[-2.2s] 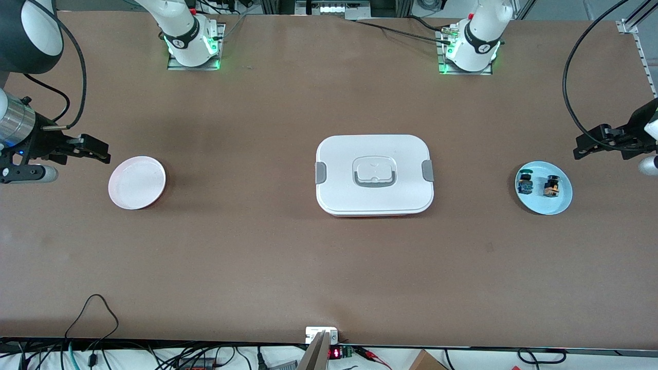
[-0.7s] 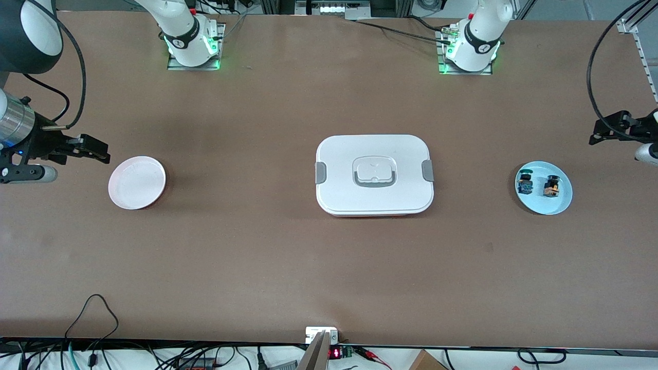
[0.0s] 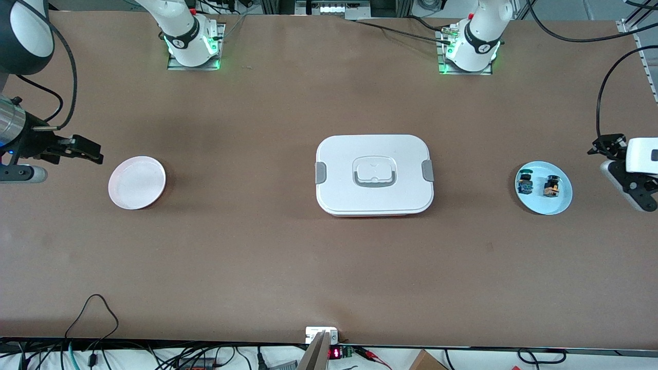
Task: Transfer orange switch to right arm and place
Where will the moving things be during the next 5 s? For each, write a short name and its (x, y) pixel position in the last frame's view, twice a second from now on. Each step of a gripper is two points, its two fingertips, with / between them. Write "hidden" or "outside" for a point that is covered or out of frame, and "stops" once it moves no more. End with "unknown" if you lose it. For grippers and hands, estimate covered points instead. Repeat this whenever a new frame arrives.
robot's left gripper: (591, 153)/(614, 180) (586, 174)/(598, 205) (582, 190)/(581, 220) (579, 192)/(573, 219) (565, 187)/(560, 213) (563, 183)/(559, 209) (558, 178)/(555, 204) (558, 179)/(555, 205) (554, 179)/(552, 205) (555, 180)/(554, 206) (567, 178)/(579, 204)
robot's right gripper: (60, 161)/(100, 161) (44, 159)/(84, 160) (47, 155)/(88, 156) (51, 154)/(90, 155) (47, 155)/(88, 156) (53, 155)/(94, 156) (53, 155)/(94, 156) (53, 155)/(94, 156) (42, 155)/(83, 157) (39, 161)/(79, 164) (35, 157)/(75, 160)

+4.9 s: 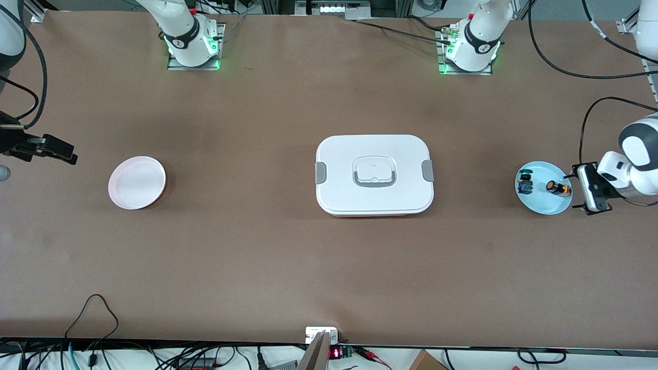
robot's left gripper: (566, 179)/(574, 206) (563, 174)/(583, 189) (553, 179)/(574, 191) (554, 186)/(576, 198) stops
robot's right gripper: (34, 158)/(75, 161) (40, 156)/(80, 159) (45, 155)/(85, 157) (53, 161)/(92, 164) (57, 159)/(95, 160) stops

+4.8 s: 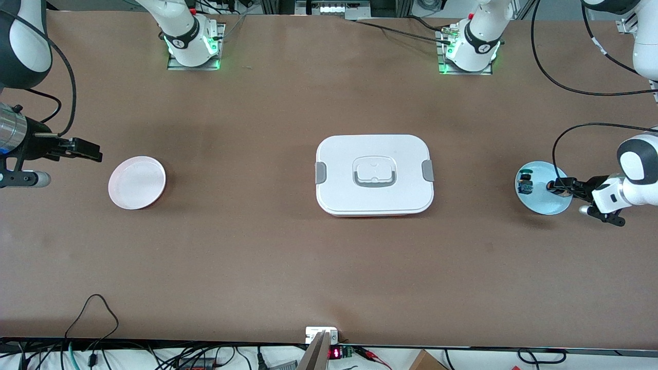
orange and black switch: (558, 188) (558, 188) (558, 188) (558, 188) (562, 191) (558, 199) (503, 199) (422, 188) (351, 171) (279, 153) (246, 147)
robot's left gripper: (551, 186)/(573, 195) (551, 186)/(572, 194) (550, 185)/(569, 192) (551, 186)/(567, 192) (552, 188)/(569, 195) (556, 197)/(572, 209) (513, 193)/(521, 215) (405, 164)/(400, 194) (305, 138)/(302, 174) (256, 127)/(258, 164) (246, 128)/(250, 164)
robot's right gripper: (61, 158)/(100, 159) (61, 158)/(100, 159) (61, 158)/(100, 159) (61, 158)/(100, 159) (60, 158)/(99, 159) (60, 157)/(99, 159) (65, 157)/(102, 158) (96, 153)/(126, 152) (144, 144)/(160, 136) (185, 138)/(181, 134) (199, 135)/(186, 137)

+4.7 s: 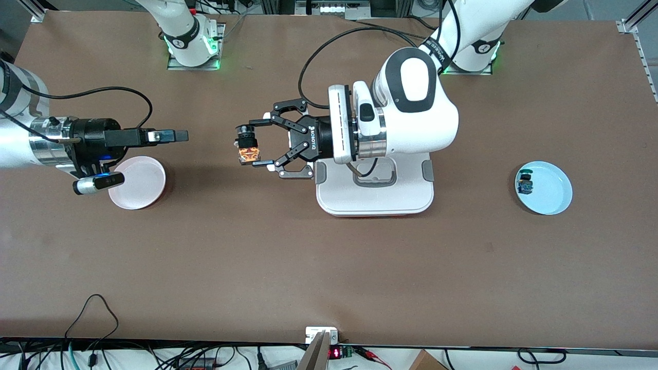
orange and black switch: (247, 145) (246, 148) (245, 151) (246, 153) (247, 154) (247, 154) (248, 155) (248, 155) (247, 155) (238, 154) (227, 151)
robot's left gripper: (251, 127)/(253, 163) (247, 132)/(251, 167) (248, 134)/(252, 169) (249, 136)/(254, 171) (249, 136)/(253, 171) (249, 136)/(253, 171) (249, 137)/(254, 172) (249, 138)/(254, 173) (249, 137)/(253, 172) (252, 133)/(258, 178) (303, 153)/(307, 203)
robot's right gripper: (189, 137)/(178, 137) (207, 137)/(194, 140) (219, 147)/(208, 147) (231, 154)/(223, 154) (241, 158)/(236, 158) (247, 156)/(242, 156) (249, 156)/(245, 156) (251, 156)/(248, 155) (251, 155)/(248, 155) stops

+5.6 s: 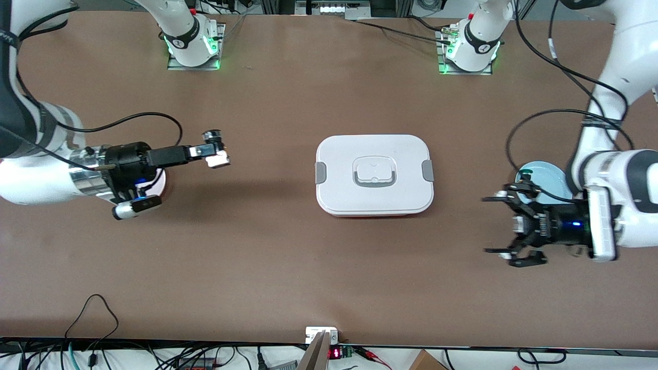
orange and black switch: (215, 149) (176, 140) (155, 139) (126, 157) (116, 173) (127, 183) (136, 181) (139, 178) stops
robot's left gripper: (481, 200)/(484, 248) (589, 212)/(602, 252) (657, 205)/outside outside (654, 180)/outside (598, 173)/(649, 184) (566, 164)/(616, 177) (546, 135)/(591, 140) (547, 133)/(587, 133) stops
robot's right gripper: (222, 149)/(217, 149) (181, 139)/(179, 137) (155, 140)/(159, 135) (122, 158)/(129, 152) (109, 178)/(114, 168) (120, 188)/(124, 178) (131, 188)/(135, 178) (136, 181)/(139, 172) (122, 192)/(134, 168) (106, 197)/(126, 172) (115, 184)/(139, 165)

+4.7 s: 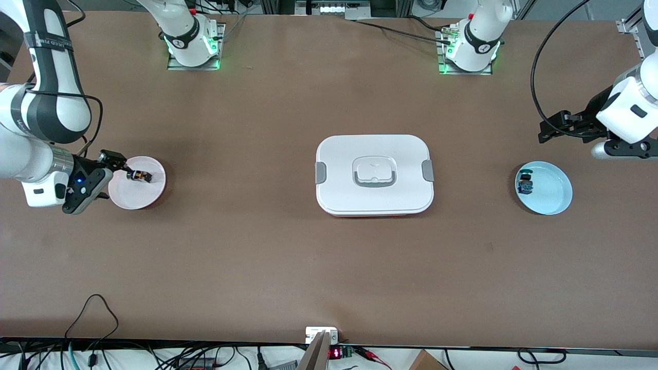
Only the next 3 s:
robot's right gripper: (108, 195)/(129, 171) (119, 171)/(145, 157) (111, 153)/(143, 147) (73, 153)/(114, 148) (37, 146)/(79, 145) (51, 141)/(91, 141) (38, 131)/(78, 132)

